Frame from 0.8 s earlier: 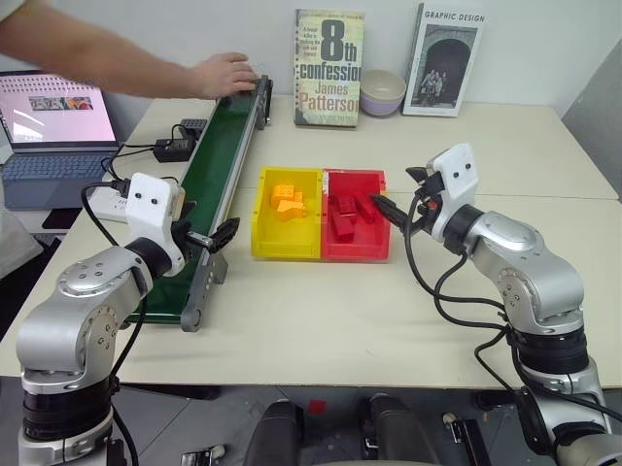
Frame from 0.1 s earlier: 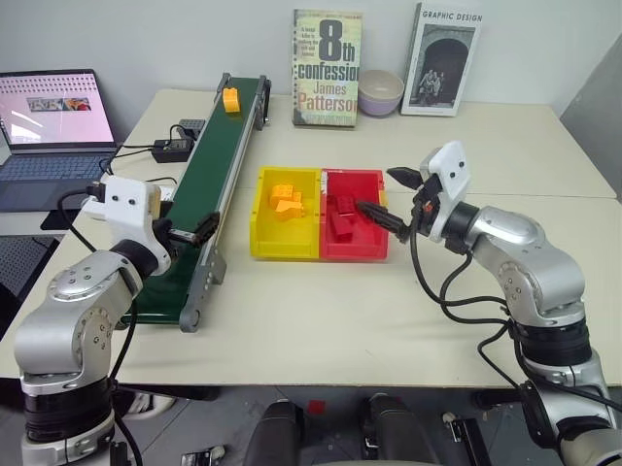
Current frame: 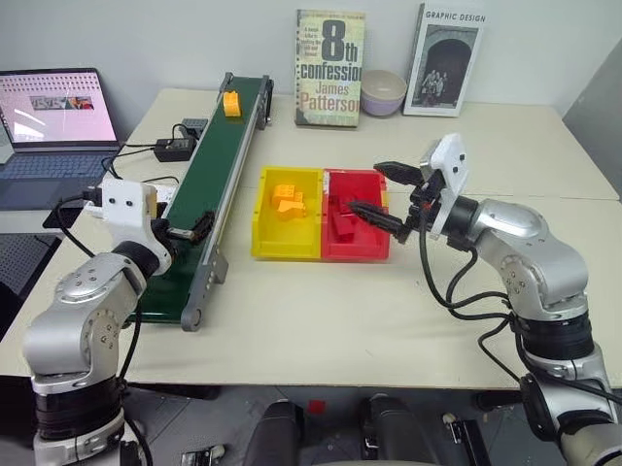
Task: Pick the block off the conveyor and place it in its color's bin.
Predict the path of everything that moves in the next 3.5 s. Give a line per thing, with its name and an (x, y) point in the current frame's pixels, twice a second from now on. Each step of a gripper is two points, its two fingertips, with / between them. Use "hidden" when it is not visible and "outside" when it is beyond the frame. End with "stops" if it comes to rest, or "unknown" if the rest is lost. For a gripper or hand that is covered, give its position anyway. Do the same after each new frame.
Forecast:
yellow-orange toy block: (231, 104) (224, 123) (213, 146) (202, 172) (190, 202) (196, 213) (229, 198) (263, 184)
left gripper: (211, 212)/(166, 203) (206, 203)/(159, 201) (212, 199)/(165, 198) (213, 196)/(167, 197) (212, 209)/(166, 209) (222, 213)/(183, 211) (255, 200)/(224, 192) (288, 187)/(265, 173)
right gripper: (347, 204)/(373, 166) (337, 213)/(355, 166) (336, 217)/(352, 167) (334, 221)/(350, 169) (332, 219)/(347, 168) (334, 215)/(351, 166) (341, 212)/(363, 165) (349, 210)/(375, 164)

